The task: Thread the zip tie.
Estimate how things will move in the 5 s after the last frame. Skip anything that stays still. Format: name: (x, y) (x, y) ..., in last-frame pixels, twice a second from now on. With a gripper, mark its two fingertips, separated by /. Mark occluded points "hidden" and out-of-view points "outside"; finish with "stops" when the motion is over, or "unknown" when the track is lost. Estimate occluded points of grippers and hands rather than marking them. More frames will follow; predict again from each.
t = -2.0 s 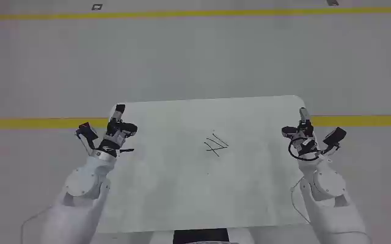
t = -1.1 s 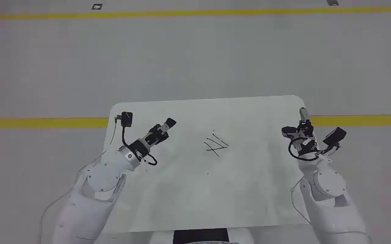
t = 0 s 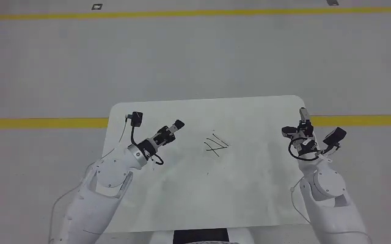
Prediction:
robot's left gripper: (171, 132)/(182, 123) (183, 130)/(201, 127) (189, 130)/(211, 136) (191, 127)/(214, 143) (194, 128)/(213, 151) (200, 132)/(218, 156) (202, 132)/(219, 156) (201, 128)/(216, 155) (199, 125)/(212, 154) (201, 125)/(212, 155) (204, 127)/(212, 155)

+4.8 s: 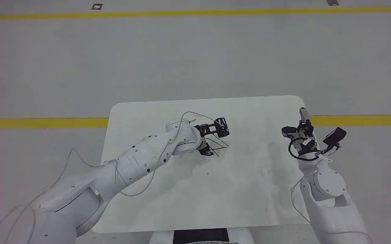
robot's left gripper: (202, 125)/(211, 156) (208, 136)/(210, 149) (210, 136)/(212, 150) (209, 138)/(211, 151) (212, 140)/(213, 150) (210, 139)/(212, 151) (209, 139)/(211, 151) (210, 143)/(211, 145) stops

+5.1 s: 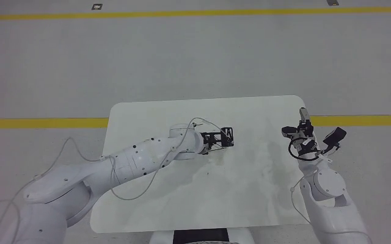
black zip tie: (215, 145) (215, 144) (216, 144) (209, 140) (203, 138) (199, 136) (194, 133) (185, 135) (180, 139) stops
robot's left gripper: (211, 143)/(211, 144) (211, 144)/(211, 144) (214, 143)/(214, 144) (206, 141)/(206, 141) (195, 136)/(195, 136) (191, 135)/(191, 136) (188, 132)/(189, 132) (175, 132)/(176, 133) (168, 137)/(168, 137) stops
robot's right gripper: (305, 106)/(287, 127) (305, 106)/(287, 127) (305, 106)/(287, 127) (305, 106)/(287, 127) (305, 106)/(287, 127) (305, 106)/(287, 127) (305, 106)/(287, 127) (305, 106)/(287, 127) (299, 105)/(283, 126) (249, 95)/(248, 119) (238, 96)/(240, 119)

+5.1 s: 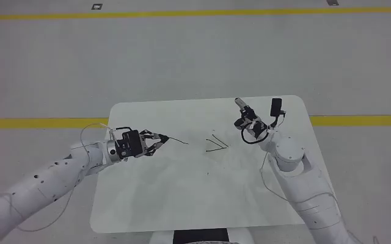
black zip tie: (178, 140) (177, 150) (175, 154) (176, 165) (178, 172) (182, 173) stops
robot's left gripper: (169, 137)/(169, 138) (167, 148)/(168, 148) (168, 150)/(168, 150) (169, 158)/(169, 159) (172, 164)/(172, 165) (175, 165)/(175, 166) stops
robot's right gripper: (237, 97)/(239, 120) (208, 108)/(210, 133) (198, 117)/(201, 142) (201, 126)/(198, 157) (194, 133)/(194, 161) (191, 140)/(190, 170) (186, 151)/(188, 177) (183, 167)/(183, 167) (182, 164)/(182, 170) (179, 166)/(180, 170) (177, 167)/(178, 171)

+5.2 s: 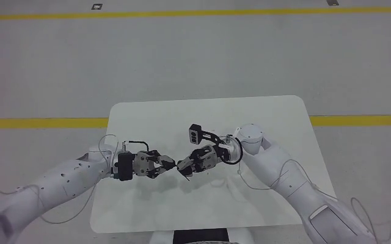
black zip tie: (182, 173) (181, 173) (183, 165) (184, 138) (190, 134) (201, 124) (205, 122) (205, 118) stops
robot's left gripper: (175, 165)/(175, 166) (175, 165)/(175, 166) (173, 146)/(173, 184) (169, 138)/(173, 182) (171, 138)/(176, 178) (168, 133)/(175, 172) (164, 130)/(174, 169) (162, 126)/(179, 158) (171, 133)/(188, 155) (180, 133)/(194, 143) (186, 134)/(194, 134)
robot's right gripper: (177, 169)/(177, 170) (177, 170)/(177, 170) (180, 165)/(180, 165) (186, 133)/(186, 133) (189, 130)/(189, 130) (202, 120)/(202, 120) (205, 118)/(205, 119) (207, 114)/(207, 114) (204, 114)/(204, 114) stops

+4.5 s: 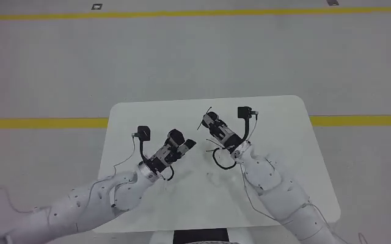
black zip tie: (203, 118) (203, 118) (203, 119) (203, 120) (202, 121) (201, 123) (199, 126) stops
robot's left gripper: (180, 133)/(194, 143) (186, 134)/(194, 134) (186, 134)/(186, 123) (183, 134)/(181, 121) (190, 139)/(183, 122) (191, 138)/(185, 122) (193, 138)/(188, 123) (193, 137)/(190, 124) (196, 133)/(195, 128) stops
robot's right gripper: (204, 115)/(204, 115) (203, 114)/(203, 114) (203, 115)/(204, 115) (204, 116)/(204, 116) (204, 117)/(204, 118) (201, 120)/(201, 120) (201, 121)/(201, 121) (200, 123)/(200, 123) (201, 123)/(201, 123) (198, 124)/(198, 124) (198, 124)/(198, 124)

